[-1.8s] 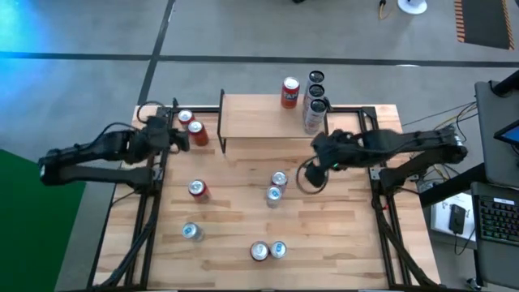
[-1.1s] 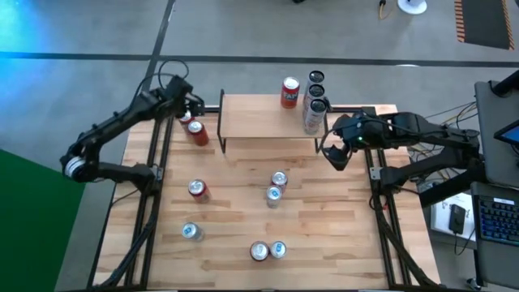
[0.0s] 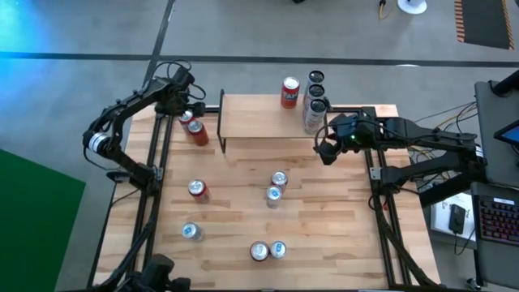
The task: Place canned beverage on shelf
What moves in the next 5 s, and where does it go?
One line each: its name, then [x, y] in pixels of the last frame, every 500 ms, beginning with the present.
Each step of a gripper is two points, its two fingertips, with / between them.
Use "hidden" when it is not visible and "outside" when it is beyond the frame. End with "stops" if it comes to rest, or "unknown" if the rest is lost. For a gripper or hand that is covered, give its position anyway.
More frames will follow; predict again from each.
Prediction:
red Fanta can: [188, 122] [185, 118] [178, 99] [201, 104] [220, 115] [237, 128] [237, 127] [237, 126] [234, 124] [227, 124] [221, 123]
robot's left gripper: [180, 115]/[196, 117] [180, 114]/[192, 116] [170, 86]/[183, 90] [190, 92]/[203, 97] [204, 102]/[217, 108] [225, 115]/[238, 122] [225, 115]/[238, 122] [225, 113]/[237, 120] [223, 114]/[235, 122] [215, 113]/[226, 122] [208, 111]/[219, 118]
robot's right gripper: [313, 148]/[325, 138] [308, 156]/[320, 147] [300, 166]/[310, 154] [275, 160]/[284, 141] [271, 157]/[280, 138] [272, 160]/[281, 141] [272, 158]/[280, 138] [271, 151]/[281, 132] [274, 148]/[284, 129] [268, 149]/[277, 130] [259, 151]/[268, 131]

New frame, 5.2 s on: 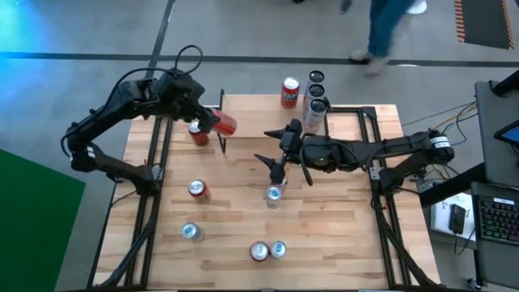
red Fanta can: [219, 122] [224, 122] [233, 123] [244, 130] [254, 141] [259, 146] [263, 150] stops
robot's left gripper: [208, 111]/[218, 118] [211, 111]/[221, 117] [223, 113]/[232, 119] [232, 122]/[240, 128] [243, 129]/[251, 136] [248, 135]/[256, 142] [254, 137]/[261, 144] stops
robot's right gripper: [254, 153]/[263, 133] [251, 159]/[259, 138] [251, 158]/[259, 137] [253, 155]/[261, 134] [256, 155]/[264, 136] [257, 160]/[265, 140] [257, 165]/[263, 146] [256, 163]/[262, 145] [256, 164]/[262, 145] [257, 162]/[264, 142] [260, 161]/[265, 145]

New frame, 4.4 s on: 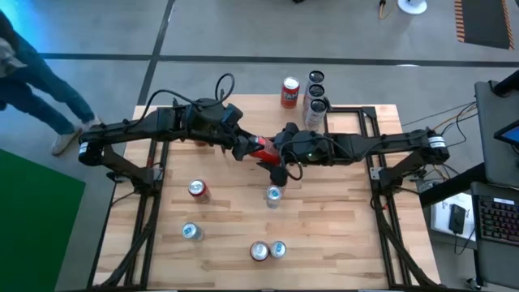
red Fanta can: [264, 150] [266, 150] [267, 149] [268, 149] [269, 150] [271, 150] [271, 148] [272, 146] [271, 147] [273, 142] [276, 133]
robot's left gripper: [256, 139]/[263, 146] [255, 138]/[262, 145] [255, 137]/[263, 144] [249, 119]/[256, 131] [251, 109]/[256, 130] [257, 122]/[253, 147] [252, 127]/[245, 154] [268, 129]/[265, 155] [273, 129]/[271, 149] [271, 127]/[270, 146] [265, 115]/[268, 132]
robot's right gripper: [257, 162]/[264, 142] [260, 161]/[265, 145] [262, 162]/[267, 145] [263, 162]/[267, 145] [266, 162]/[267, 145] [268, 165]/[266, 150] [269, 160]/[264, 146] [270, 159]/[265, 145] [271, 160]/[265, 147] [270, 160]/[264, 145] [274, 141]/[277, 125]

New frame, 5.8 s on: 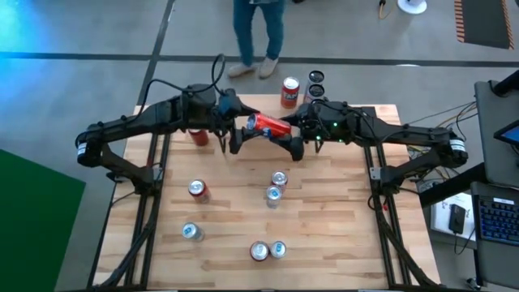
red Fanta can: [269, 127] [271, 119] [271, 114] [270, 119] stops
robot's left gripper: [259, 113]/[262, 129] [260, 108]/[265, 122] [268, 100]/[275, 114] [263, 105]/[270, 118] [262, 98]/[270, 113] [267, 93]/[274, 108] [256, 100]/[265, 114] [251, 110]/[258, 123] [238, 109]/[243, 123] [236, 104]/[240, 116] [244, 120]/[247, 129]
robot's right gripper: [271, 136]/[277, 119] [285, 146]/[290, 130] [299, 149]/[306, 133] [310, 155]/[314, 136] [309, 153]/[314, 134] [307, 153]/[314, 135] [304, 160]/[310, 139] [305, 156]/[310, 135] [309, 149]/[315, 129] [304, 141]/[313, 122] [308, 139]/[317, 120]

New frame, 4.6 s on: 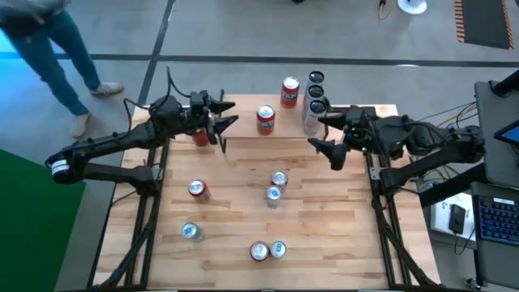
red Fanta can: [266, 120] [266, 120] [270, 118] [278, 114] [287, 109] stops
robot's left gripper: [236, 105]/[239, 116] [245, 119]/[249, 131] [252, 114]/[257, 127] [265, 114]/[268, 126] [278, 111]/[281, 119] [279, 109]/[282, 116] [269, 114]/[271, 121] [226, 145]/[229, 152] [221, 176]/[226, 185] [228, 205]/[233, 217] [214, 218]/[217, 232]
robot's right gripper: [307, 139]/[316, 120] [309, 139]/[317, 120] [309, 141]/[318, 124] [311, 137]/[322, 122] [312, 135]/[324, 122] [312, 135]/[324, 120] [315, 140]/[328, 124] [308, 148]/[320, 133] [297, 171]/[308, 158] [285, 195]/[296, 185] [269, 224]/[280, 211]

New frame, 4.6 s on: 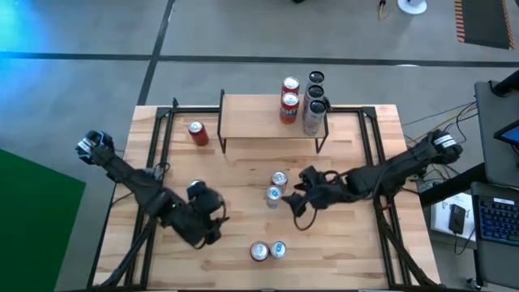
red soda can: [259, 251] hidden hidden hidden hidden hidden hidden hidden [273, 160] [269, 159] [262, 161]
robot's left gripper: [224, 205]/[228, 218] [216, 221]/[218, 235] [217, 224]/[219, 237] [217, 224]/[219, 237] [217, 224]/[219, 237] [218, 219]/[220, 232] [218, 217]/[221, 230] [217, 201]/[222, 213] [213, 162]/[221, 172] [238, 142]/[244, 155] [246, 149]/[249, 167]
robot's right gripper: [281, 199]/[292, 188] [264, 230]/[275, 217] [254, 252]/[264, 233] [254, 259]/[265, 239] [257, 258]/[265, 238] [261, 254]/[265, 236] [253, 248]/[260, 227] [255, 241]/[261, 225] [263, 195]/[267, 179] [272, 165]/[274, 148] [261, 166]/[260, 149]

